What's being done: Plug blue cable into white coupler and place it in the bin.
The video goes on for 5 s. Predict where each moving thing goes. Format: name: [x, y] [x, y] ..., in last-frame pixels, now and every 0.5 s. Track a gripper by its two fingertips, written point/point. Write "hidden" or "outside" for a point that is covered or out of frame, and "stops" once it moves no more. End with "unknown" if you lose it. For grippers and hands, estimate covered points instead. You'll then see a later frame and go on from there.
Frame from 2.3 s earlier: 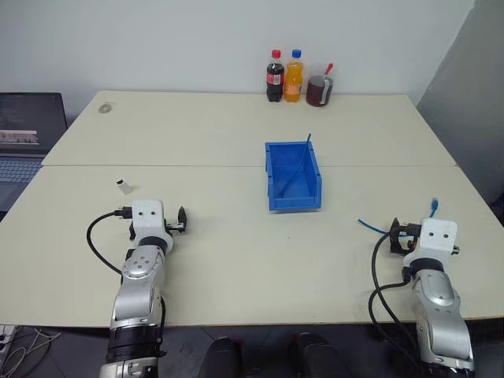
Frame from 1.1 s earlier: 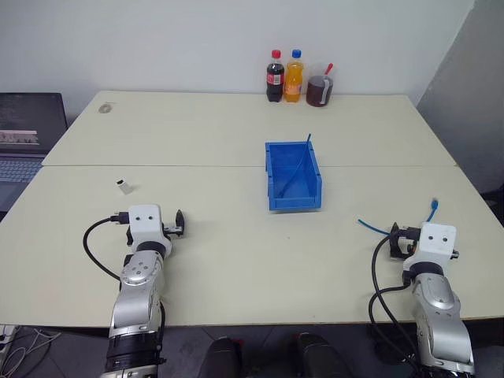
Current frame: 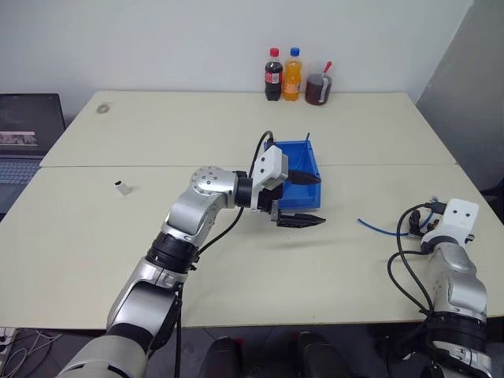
blue ethernet cable: [403, 226] [406, 227] [406, 228] [369, 240] [301, 263] [301, 261] [299, 262] [300, 265] [317, 253] [364, 220] [375, 214]
left gripper: [321, 180]/[326, 220] [324, 181]/[328, 221] [302, 187]/[306, 228] [242, 223]/[253, 260] [190, 278]/[219, 306] [195, 260]/[213, 294] [238, 235]/[235, 270] [238, 247]/[236, 261] [253, 251]/[252, 255] [282, 241]/[283, 243] [288, 247]/[288, 249]
right gripper: [415, 210]/[455, 222] [419, 213]/[439, 219] [405, 212]/[409, 212] [344, 222]/[345, 219] [270, 253]/[270, 246] [283, 263]/[286, 235] [311, 267]/[324, 235] [321, 264]/[340, 236] [310, 254]/[329, 229] [292, 259]/[304, 234] [291, 254]/[300, 238]

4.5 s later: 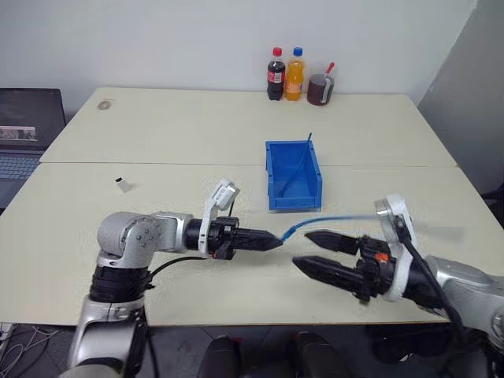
blue ethernet cable: [364, 220] [375, 214] [385, 208] [389, 199] [390, 185] [385, 172] [381, 169] [389, 168] [392, 168] [398, 162] [406, 154]
white coupler: [124, 187] [124, 187] [124, 187] [124, 187] [124, 187] [124, 187] hidden hidden hidden hidden [271, 194]
left gripper: [282, 241]/[283, 243] [288, 247]/[288, 249] [293, 253]/[294, 256] [251, 243]/[265, 245] [178, 225]/[213, 226] [113, 213]/[156, 204] [116, 198]/[153, 185] [106, 187]/[142, 172] [114, 186]/[130, 178] [173, 187]/[181, 187] [244, 188]/[247, 195]
right gripper: [292, 259]/[304, 234] [291, 254]/[300, 238] [291, 249]/[296, 242] [293, 234]/[297, 229] [297, 212]/[301, 208] [297, 196]/[301, 192] [297, 196]/[301, 192] [303, 194]/[306, 190] [306, 194]/[309, 190] [311, 191]/[315, 187] [318, 187]/[321, 183]

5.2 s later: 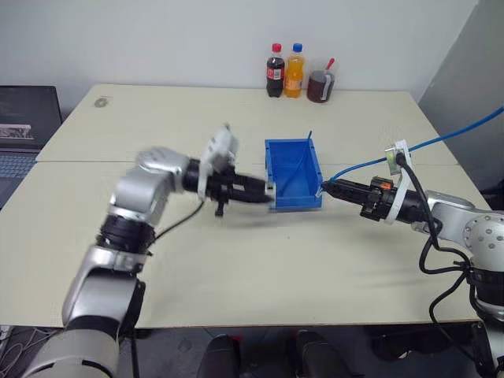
blue ethernet cable: [409, 150] [381, 169] [343, 193] [333, 199] [328, 203] [320, 203] [316, 205] [311, 207] [310, 209] [309, 212] [346, 170]
white coupler: [271, 194] [277, 237] [280, 240] [279, 240] [279, 241] [276, 243] [274, 246] [270, 247] [269, 249] [269, 253] [289, 218]
left gripper: [272, 188]/[273, 198] [279, 232]/[281, 243] [283, 234]/[284, 247] [282, 235]/[283, 247] [281, 235]/[283, 247] [278, 238]/[280, 249] [277, 240]/[279, 252] [273, 242]/[275, 253] [271, 243]/[274, 256] [271, 245]/[273, 261] [261, 206]/[271, 235]
right gripper: [320, 186]/[324, 182] [304, 212]/[307, 205] [283, 224]/[286, 218] [279, 231]/[282, 224] [277, 235]/[279, 228] [273, 239]/[276, 232] [272, 243]/[274, 235] [268, 245]/[269, 238] [267, 246]/[268, 239] [266, 248]/[268, 241] [289, 208]/[291, 202]

